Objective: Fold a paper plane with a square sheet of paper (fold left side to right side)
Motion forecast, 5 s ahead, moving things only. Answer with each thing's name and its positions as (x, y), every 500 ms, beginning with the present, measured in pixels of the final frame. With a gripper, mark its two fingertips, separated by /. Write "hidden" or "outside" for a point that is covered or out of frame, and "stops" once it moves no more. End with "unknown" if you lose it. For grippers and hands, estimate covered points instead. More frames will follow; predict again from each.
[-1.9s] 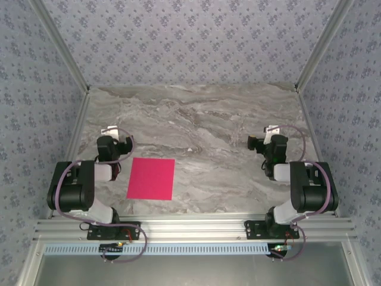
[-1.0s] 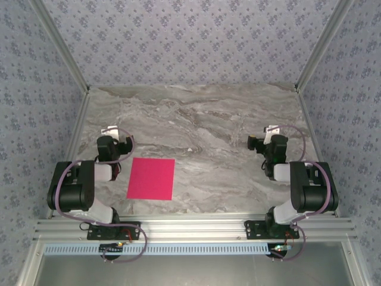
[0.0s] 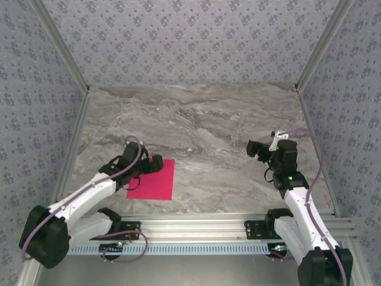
red square paper: (151, 179) (155, 178) (182, 166) (197, 161) (198, 161) (199, 161) (199, 160) (197, 160) (196, 157) (197, 149) (196, 145)
robot's left gripper: (139, 164)/(158, 160) (143, 180)/(164, 178) (170, 166)/(190, 166) (189, 161)/(209, 162) (177, 168)/(197, 167) (179, 170)/(195, 168) (180, 170)/(194, 169) (180, 171)/(192, 169) (168, 165)/(180, 162) (165, 151)/(175, 150) (170, 147)/(176, 151)
robot's right gripper: (251, 142)/(271, 146) (246, 153)/(266, 157) (247, 154)/(268, 158) (245, 156)/(265, 161) (216, 152)/(235, 152) (203, 150)/(222, 148) (201, 152)/(219, 150) (198, 160)/(211, 158) (201, 160)/(205, 160) (201, 149)/(203, 149) (199, 148)/(200, 146)

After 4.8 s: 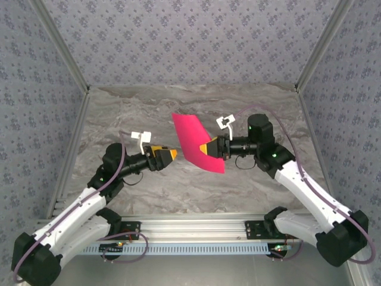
red square paper: (198, 145) (194, 144) (192, 147) (192, 152) (192, 158) (195, 160) (199, 160) stops
robot's left gripper: (168, 149)/(176, 151) (175, 147)/(177, 149) (177, 151)/(177, 151) (175, 167)/(175, 167) (177, 162)/(177, 162) (185, 157)/(191, 156) (193, 160)/(201, 159) (195, 159)/(199, 158) (194, 159)/(199, 158) (184, 157)/(193, 156) (189, 160)/(198, 159)
robot's right gripper: (200, 149)/(201, 147) (199, 148)/(200, 146) (210, 148)/(220, 145) (216, 161)/(222, 161) (208, 169)/(212, 169) (208, 169)/(211, 169) (210, 168)/(213, 168) (204, 154)/(209, 156) (203, 157)/(203, 157) (207, 158)/(208, 159) (209, 159)/(209, 159)

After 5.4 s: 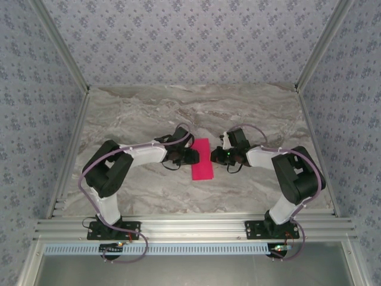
robot's right gripper: (210, 159)/(211, 159) (222, 154)/(228, 156) (226, 159)/(232, 160) (223, 161)/(229, 162) (221, 163)/(227, 164) (220, 164)/(225, 165) (216, 164)/(222, 165) (213, 164)/(218, 165) (205, 164)/(209, 164) stops

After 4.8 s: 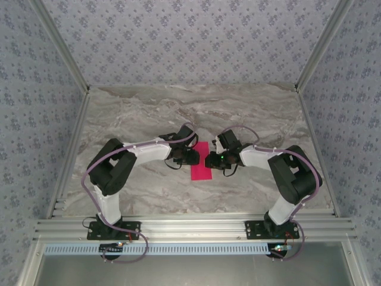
robot's left gripper: (188, 162)/(196, 162) (188, 162)/(196, 162) (188, 162)/(196, 162) (188, 161)/(196, 161) (188, 152)/(196, 152) (198, 160)/(203, 160) (193, 164)/(198, 164) (186, 161)/(191, 160) (195, 161)/(199, 160) stops
robot's right gripper: (205, 165)/(209, 166) (205, 162)/(209, 163) (205, 164)/(209, 165) (207, 166)/(211, 166) (207, 166)/(211, 166) (207, 166)/(211, 166) (207, 166)/(211, 166) (207, 166)/(211, 166) (207, 166)/(211, 166) (208, 157)/(212, 157) (200, 152)/(204, 152)

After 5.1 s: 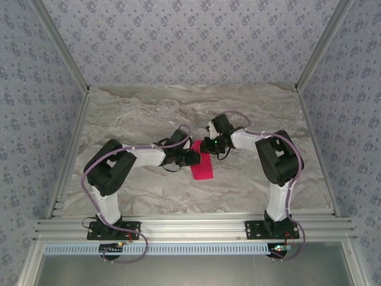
robot's left gripper: (196, 162)/(199, 161) (197, 175)/(201, 175) (195, 171)/(199, 170) (201, 173)/(204, 172) (204, 178)/(207, 178) (202, 185)/(205, 185) (202, 159)/(205, 159) (199, 166)/(202, 165) stops
robot's right gripper: (200, 151)/(203, 152) (201, 152)/(204, 152) (201, 152)/(204, 152) (201, 152)/(204, 152) (201, 152)/(204, 152) (201, 152)/(204, 152) (201, 152)/(204, 152) (200, 152)/(203, 152) (206, 143)/(212, 143) (211, 174)/(215, 174) (213, 174)/(216, 174)

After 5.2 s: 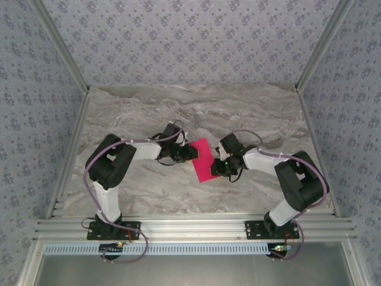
red square paper: (203, 160) (203, 161) (204, 163) (206, 166) (206, 168) stops
robot's left gripper: (194, 157)/(197, 156) (183, 142)/(187, 141) (195, 151)/(198, 150) (185, 145)/(190, 143) (197, 154)/(202, 153) (198, 154)/(203, 153) (199, 157)/(205, 157) (197, 170)/(204, 169) stops
robot's right gripper: (213, 174)/(216, 174) (213, 174)/(216, 174) (212, 174)/(215, 174) (209, 184)/(212, 184) (218, 168)/(228, 169) (221, 173)/(233, 175) (220, 174)/(232, 176) (218, 175)/(230, 177) (213, 175)/(223, 178) (210, 178)/(219, 181) (209, 178)/(218, 181)

